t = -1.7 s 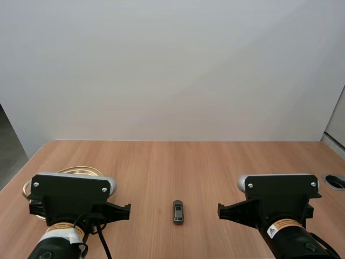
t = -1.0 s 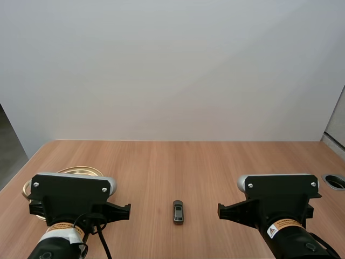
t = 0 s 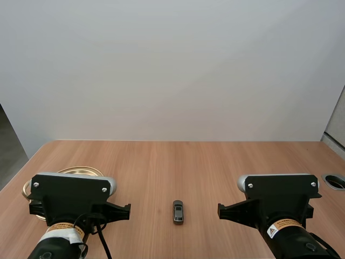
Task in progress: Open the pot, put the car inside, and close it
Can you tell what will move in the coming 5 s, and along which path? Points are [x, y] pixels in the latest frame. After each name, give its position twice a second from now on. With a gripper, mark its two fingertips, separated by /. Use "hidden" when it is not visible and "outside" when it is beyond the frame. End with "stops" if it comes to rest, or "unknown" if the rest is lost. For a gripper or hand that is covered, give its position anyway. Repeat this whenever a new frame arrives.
robot's left gripper: [99, 184]/[99, 184] [99, 184]/[99, 184] [100, 184]/[100, 184] [101, 182]/[101, 182] [100, 130]/[100, 130] [56, 46]/[56, 46] [23, 81]/[23, 81] [41, 166]/[41, 166] outside/[30, 175] [24, 169]/[66, 169] [39, 173]/[75, 174]
robot's right gripper: [249, 189]/[249, 189] [249, 189]/[249, 189] [247, 189]/[247, 189] [254, 189]/[254, 189] [254, 159]/[254, 159] [262, 94]/[262, 94] [239, 95]/[239, 95] [198, 145]/[220, 136] [171, 161]/[195, 155] stops

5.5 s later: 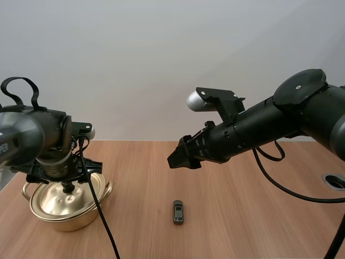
gold pot lid with black knob: [68, 193] [68, 193] [70, 191] [59, 168] [38, 99] [26, 61] [27, 65] [27, 64] [26, 63] [26, 64] [25, 61]
robot's left gripper: [50, 177]/[83, 177] [55, 182]/[87, 182] [65, 181]/[78, 181] [56, 157]/[69, 157] [28, 81]/[47, 82] [6, 49]/[30, 51] stops
robot's right gripper: [170, 161]/[194, 155] [170, 161]/[194, 155] [170, 161]/[194, 155] [174, 167]/[198, 161] [172, 185]/[193, 184] [169, 203]/[190, 198] [182, 209]/[204, 198] [183, 212]/[203, 198] [168, 214]/[189, 202] [168, 218]/[188, 205] [165, 225]/[184, 210]

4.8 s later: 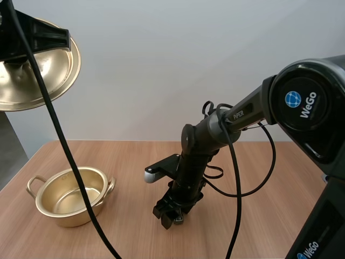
gold pot lid with black knob: [26, 64] [23, 57] [20, 49] hidden hidden hidden hidden hidden hidden hidden hidden
dark gray toy car: [178, 212] [179, 211] [181, 210] [158, 201] [130, 191] [101, 181] [82, 190] [77, 198] [76, 200] [76, 200] [78, 204]
robot's left gripper: [7, 48]/[30, 51] [7, 49]/[30, 51] [2, 41]/[26, 45] outside outside outside outside outside stops
robot's right gripper: [165, 224]/[184, 209] [172, 226]/[185, 215] [176, 219]/[184, 211] [147, 169]/[155, 163] [111, 179]/[118, 170] [87, 183]/[94, 172] [63, 187]/[70, 176] [64, 198]/[70, 187] [64, 201]/[71, 191] [64, 199]/[70, 188] [59, 190]/[71, 167]

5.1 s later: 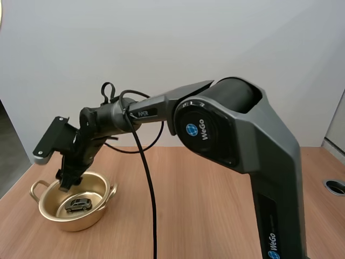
gold pot lid with black knob: hidden [3, 93] [44, 152] [62, 180] [66, 184] [69, 188] [71, 191] [72, 189] [70, 187] stops
gold two-handled pot: [74, 201] [72, 197] [72, 197] [72, 197] [72, 197] [72, 198] [72, 198] [72, 195] [70, 193] stops
robot's left gripper: outside outside [39, 147]/[55, 149] [57, 166]/[71, 167] [65, 175]/[77, 177] [68, 182]/[80, 184] [70, 187]/[82, 189] [62, 180]/[80, 184] [50, 172]/[79, 180] [43, 103]/[44, 103] [52, 69]/[52, 69]
robot's right gripper: [61, 177]/[72, 154] [120, 101]/[140, 86] [171, 46]/[198, 32] [185, 59]/[214, 43] [192, 58]/[222, 42] [196, 51]/[227, 35] [195, 51]/[226, 35] [194, 51]/[226, 35] [190, 51]/[222, 35] [190, 51]/[222, 35] [223, 68]/[223, 68]

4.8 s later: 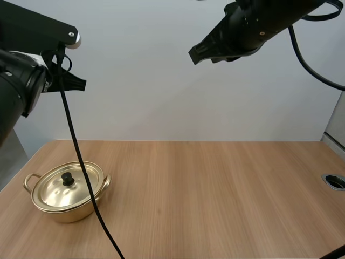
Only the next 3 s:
robot's left gripper: [43, 67]/[43, 67] [77, 91]/[77, 91] [92, 134]/[92, 134] [96, 164]/[96, 164] [95, 175]/[95, 175] [100, 183]/[100, 183] [99, 180]/[99, 180]
robot's right gripper: [211, 53]/[214, 52] [227, 93]/[227, 93] [214, 138]/[214, 138] [234, 161]/[234, 161] [247, 168]/[247, 168] [252, 187]/[252, 187] [250, 191]/[250, 191]

